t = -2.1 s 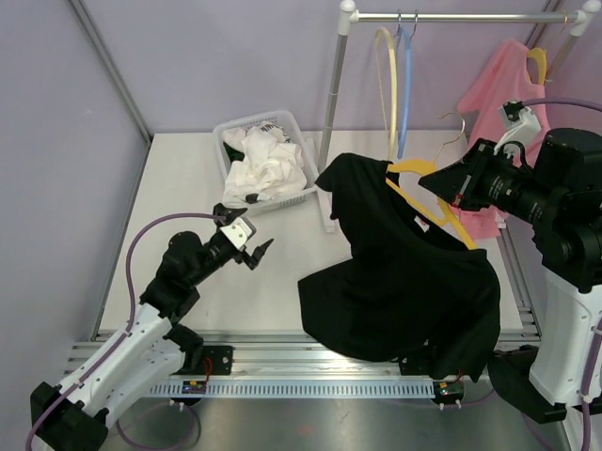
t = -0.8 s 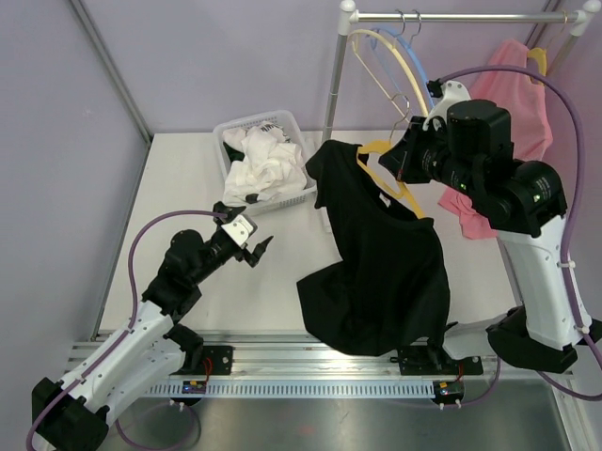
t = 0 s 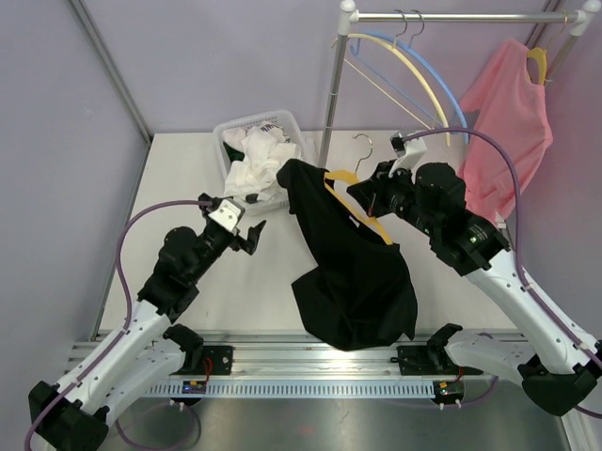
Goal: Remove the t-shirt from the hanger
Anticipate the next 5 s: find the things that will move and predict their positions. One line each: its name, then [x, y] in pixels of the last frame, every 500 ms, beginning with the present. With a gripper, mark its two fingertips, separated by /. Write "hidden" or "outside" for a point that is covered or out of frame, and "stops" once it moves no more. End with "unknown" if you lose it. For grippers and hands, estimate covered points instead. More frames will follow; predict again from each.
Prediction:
black t-shirt: [349, 261] [337, 263] [328, 258] [324, 259] [322, 261] [320, 260] [319, 261] [319, 262] [322, 269] [326, 279] [326, 281]
yellow hanger: [351, 201] [335, 208] [326, 204] [316, 206] [310, 210] [307, 210] [304, 212] [304, 214] [307, 218] [310, 226] [309, 227]
robot's left gripper: [234, 198]/[265, 220] [237, 197]/[268, 216] [244, 180]/[276, 195] [245, 187]/[276, 200] [252, 188]/[281, 202] [260, 192]/[288, 207] [265, 189]/[288, 201] [271, 192]/[271, 192] [278, 197]/[278, 197] [282, 205]/[282, 205] [279, 204]/[280, 204]
robot's right gripper: [351, 188]/[351, 188] [333, 198]/[333, 198] [327, 193]/[327, 193] [316, 194]/[316, 194] [308, 200]/[308, 200] [305, 199]/[305, 199] [299, 201]/[299, 201] [299, 200]/[299, 200] [301, 201]/[301, 201] [307, 213]/[307, 213] [303, 215]/[303, 215]

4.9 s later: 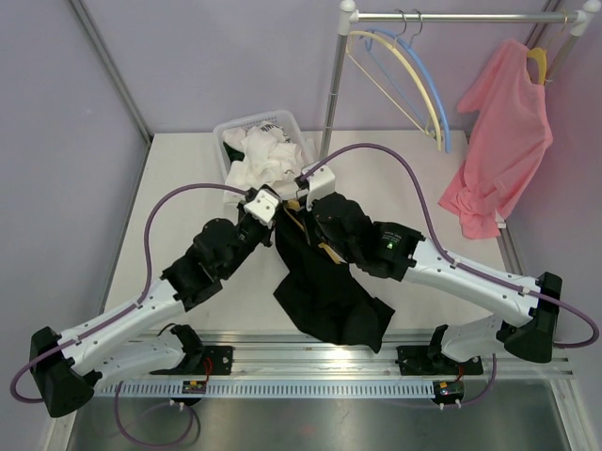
black t-shirt: [326, 281] [325, 279] [322, 274] [321, 268] [320, 265] [319, 263] [318, 261] [318, 259] [316, 253] [315, 248] [314, 240]
yellow hanger: [309, 227] [309, 225] [313, 223] [317, 222] [316, 220] [315, 219] [311, 219] [308, 219] [303, 215] [306, 211] [320, 209]
robot's left gripper: [280, 204]/[280, 204] [275, 190]/[275, 190] [296, 197]/[296, 197] [290, 196]/[311, 219] [299, 234]/[309, 265] [315, 240]/[322, 270] [326, 262]/[326, 263] [326, 273]/[326, 273] [326, 283]/[326, 283] [337, 296]/[337, 296] [336, 290]/[336, 290]
robot's right gripper: [303, 215]/[303, 215] [301, 217]/[301, 217] [302, 209]/[302, 209] [312, 200]/[312, 200] [309, 198]/[309, 198] [305, 197]/[305, 197] [298, 197]/[298, 197] [296, 192]/[296, 192] [290, 187]/[290, 187] [296, 180]/[296, 180] [310, 177]/[310, 177]

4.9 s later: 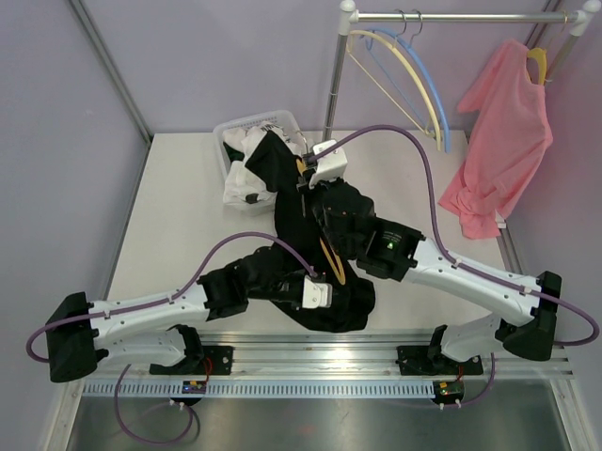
black t-shirt: [313, 241] [316, 236] [315, 244] [313, 244] [308, 247] [285, 242] [268, 237] [272, 235] [261, 242] [229, 249] [207, 252]
yellow hanger: [315, 209] [341, 214] [348, 227] [343, 226] [337, 227] [340, 240] [345, 248] [355, 235] [347, 246] [334, 270] [342, 264]
robot's left gripper: [338, 293]/[338, 293] [320, 262]/[321, 263] [296, 218]/[314, 253] [307, 221]/[325, 255] [301, 212]/[303, 213] [260, 184]/[260, 184] [230, 173]/[230, 173] [252, 188]/[252, 188] [225, 204]/[225, 204] [189, 185]/[189, 185] [179, 195]/[179, 196]
robot's right gripper: [305, 176]/[305, 176] [342, 183]/[342, 183] [349, 198]/[349, 198] [344, 196]/[344, 196] [334, 198]/[334, 198] [341, 215]/[341, 215] [356, 232]/[356, 232] [376, 214]/[376, 214] [363, 216]/[363, 216] [321, 254]/[321, 254] [351, 238]/[351, 238]

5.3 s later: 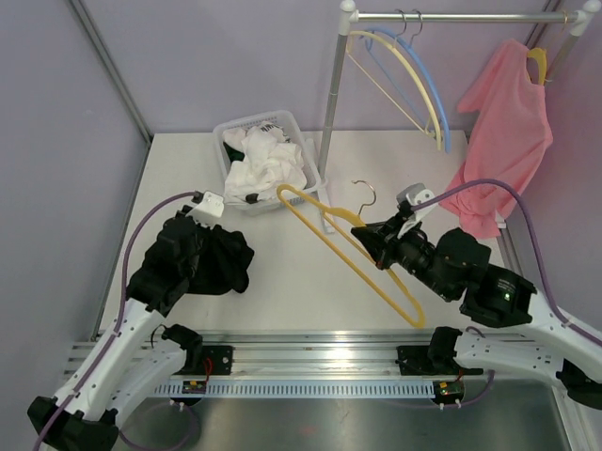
black t-shirt: [208, 258] [205, 260] [202, 262] [200, 261] [199, 254] [199, 220] [225, 161] [252, 130] [261, 158] [263, 160] [265, 161]
yellow hanger: [350, 247] [349, 248] [348, 249] [347, 250] [347, 248] [349, 239] [353, 233] [357, 230] [362, 228] [370, 225] [377, 221]
robot's left gripper: [186, 220]/[193, 223] [178, 246]/[206, 263] [185, 254]/[210, 269] [187, 256]/[211, 270] [197, 260]/[198, 261] [189, 217]/[191, 218] [186, 112]/[188, 113] [248, 110]/[250, 110] [250, 175]/[252, 175] [234, 157]/[258, 170] [219, 132]/[249, 148]
robot's right gripper: [354, 227]/[354, 227] [347, 228]/[347, 228] [348, 227]/[348, 227] [346, 227]/[346, 227] [346, 227]/[346, 227] [350, 220]/[350, 220] [358, 213]/[358, 213] [367, 212]/[367, 212] stops

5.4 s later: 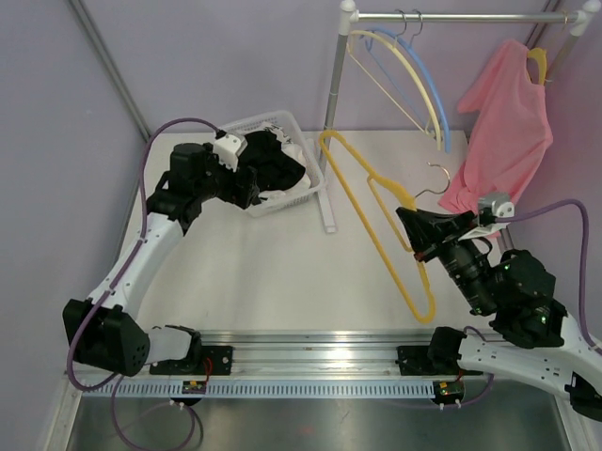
yellow hanger: [383, 219] [389, 182] [394, 161] [387, 140] [381, 108] [373, 94] [367, 87] [361, 83] [358, 85] [366, 91] [367, 88]
robot's left gripper: [229, 172]/[257, 188] [247, 193]/[273, 210] [253, 199]/[278, 217] [252, 197]/[277, 215] [252, 197]/[277, 216] [251, 199]/[277, 217] [252, 200]/[278, 217] [252, 199]/[278, 217] [252, 199]/[278, 217] [252, 199]/[278, 217] [243, 191]/[272, 209]
robot's right gripper: [399, 206]/[399, 206] [404, 162]/[404, 162] [407, 134]/[407, 134] [397, 110]/[397, 110] [391, 75]/[391, 75] [380, 62]/[380, 62] [377, 53]/[377, 53] [369, 57]/[369, 57] [362, 61]/[362, 61] [358, 67]/[368, 67] [364, 61]/[398, 60]

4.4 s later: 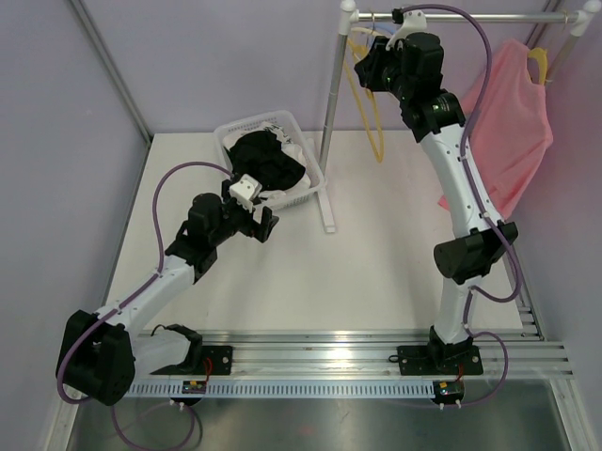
pink t-shirt: [501, 141] [501, 141] [501, 141] [501, 141] [501, 141] [501, 141] [501, 141] [501, 141] [497, 140] [487, 139] [465, 137]
yellow hanger of pink t-shirt: [531, 83] [531, 83] [531, 83] [531, 83] hidden [531, 83] [531, 83] [531, 82] [527, 80] [514, 78] [474, 78]
robot's left gripper: [252, 199]/[278, 217] [245, 192]/[273, 211] [231, 183]/[262, 201] [226, 188]/[258, 203] [225, 195]/[257, 211] [227, 199]/[258, 216] [231, 200]/[260, 218] [230, 199]/[260, 218] [232, 201]/[261, 219] stops
robot's right gripper: [357, 67]/[366, 67] [363, 60]/[395, 58] [383, 66]/[421, 62] [447, 32]/[498, 39] [504, 53]/[553, 68] [530, 67]/[560, 81] [537, 67]/[564, 81] [530, 71]/[553, 81] [535, 72]/[542, 75] [516, 68]/[516, 68] [478, 72]/[478, 72]

